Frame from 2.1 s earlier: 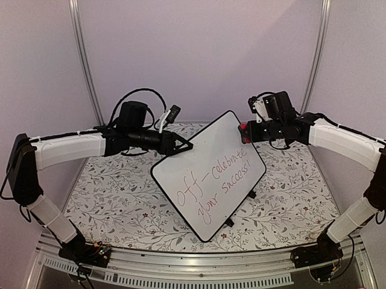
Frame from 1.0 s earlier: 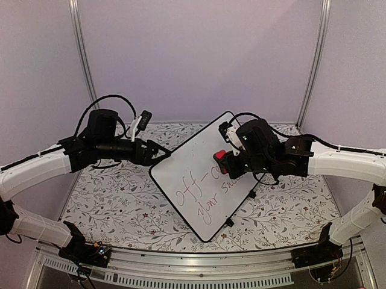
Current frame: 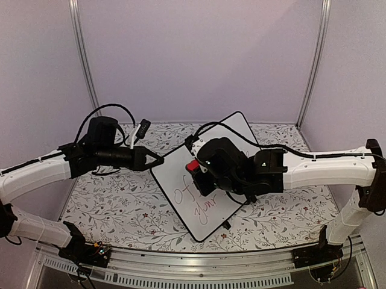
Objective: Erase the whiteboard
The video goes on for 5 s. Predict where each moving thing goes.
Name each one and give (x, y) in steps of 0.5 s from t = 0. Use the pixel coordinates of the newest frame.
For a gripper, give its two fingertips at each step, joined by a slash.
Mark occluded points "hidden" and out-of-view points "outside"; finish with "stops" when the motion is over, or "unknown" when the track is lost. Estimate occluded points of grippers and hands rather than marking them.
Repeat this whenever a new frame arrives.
red and black eraser: (195, 172) (181, 197) (179, 202) (183, 211) (189, 222) (191, 222) (186, 213) (180, 196) (184, 195) (193, 201) (198, 206)
robot's right gripper: (194, 173)/(198, 170) (178, 188)/(183, 185) (177, 192)/(182, 189) (182, 202)/(186, 199) (189, 211)/(193, 208) (191, 212)/(195, 209) (187, 204)/(192, 201) (180, 188)/(185, 185) (178, 183)/(182, 180) (189, 191)/(193, 189) (198, 199)/(202, 197)

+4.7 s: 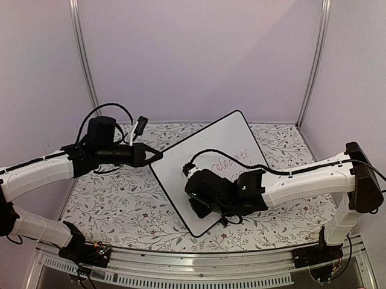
red and black eraser: (197, 204) (199, 208) (200, 209) (196, 199) (189, 180) (187, 172) (198, 183) (203, 192) (207, 202) (205, 199) (200, 192)
robot's right gripper: (195, 196)/(199, 193) (198, 201)/(202, 199) (199, 205)/(203, 202) (195, 191)/(200, 188) (188, 175)/(192, 173) (187, 169)/(191, 167) (198, 180)/(202, 178) (200, 188)/(205, 186) (206, 199)/(210, 196) (206, 198)/(210, 196) (200, 187)/(204, 184)

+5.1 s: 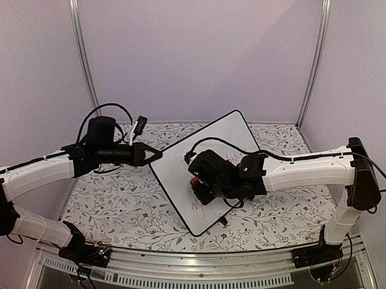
red and black eraser: (198, 190) (196, 182) (202, 181) (210, 186) (213, 188) (211, 180) (207, 174) (211, 178) (216, 182) (214, 176) (213, 172)
robot's right gripper: (198, 186)/(202, 183) (195, 176)/(199, 173) (202, 178)/(206, 176) (209, 184)/(214, 182) (212, 186)/(216, 183) (210, 178)/(215, 175) (206, 172)/(210, 169) (211, 176)/(215, 174) (215, 181)/(220, 178) (214, 173)/(219, 171) (212, 169)/(216, 167)

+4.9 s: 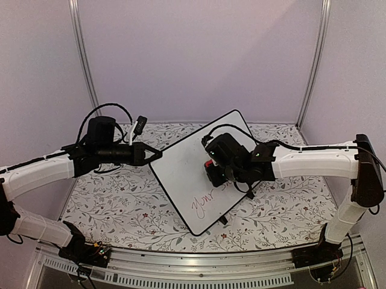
red and black eraser: (212, 172) (218, 175) (225, 184) (222, 180) (216, 174) (216, 171) (222, 174) (226, 178) (224, 174) (221, 167) (224, 169)
robot's right gripper: (211, 169)/(216, 167) (217, 173)/(221, 171) (225, 181)/(229, 179) (222, 181)/(226, 179) (215, 173)/(219, 171) (213, 165)/(218, 163) (220, 171)/(225, 169) (226, 177)/(231, 175) (224, 173)/(229, 171) (220, 163)/(224, 161) (223, 168)/(228, 166)

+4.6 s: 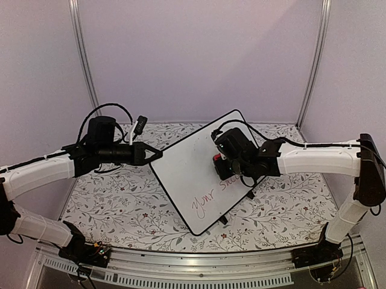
red and black eraser: (220, 165) (225, 171) (231, 177) (228, 171) (226, 166) (225, 163) (229, 167) (233, 173) (232, 169) (230, 162) (230, 161)
robot's right gripper: (220, 163)/(224, 161) (225, 171)/(230, 169) (230, 176)/(234, 174) (227, 169)/(232, 167) (224, 161)/(229, 159) (222, 159)/(226, 157) (229, 169)/(233, 167) (232, 173)/(237, 171) (230, 167)/(234, 166) (228, 159)/(232, 157) (229, 160)/(233, 159)

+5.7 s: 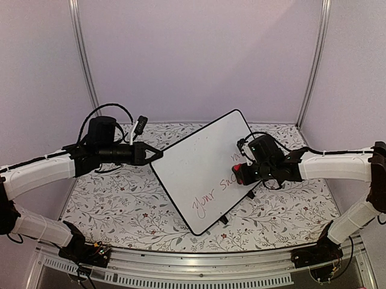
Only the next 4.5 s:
red and black eraser: (239, 174) (238, 164) (238, 161) (240, 165) (243, 169) (241, 163) (241, 156) (245, 162) (248, 167) (245, 161)
robot's right gripper: (238, 173)/(242, 171) (239, 163)/(243, 162) (234, 158)/(239, 157) (239, 165)/(243, 164) (243, 172)/(247, 171) (240, 162)/(244, 161) (240, 154)/(244, 153) (244, 161)/(248, 160) (249, 166)/(253, 166) (242, 160)/(246, 160)

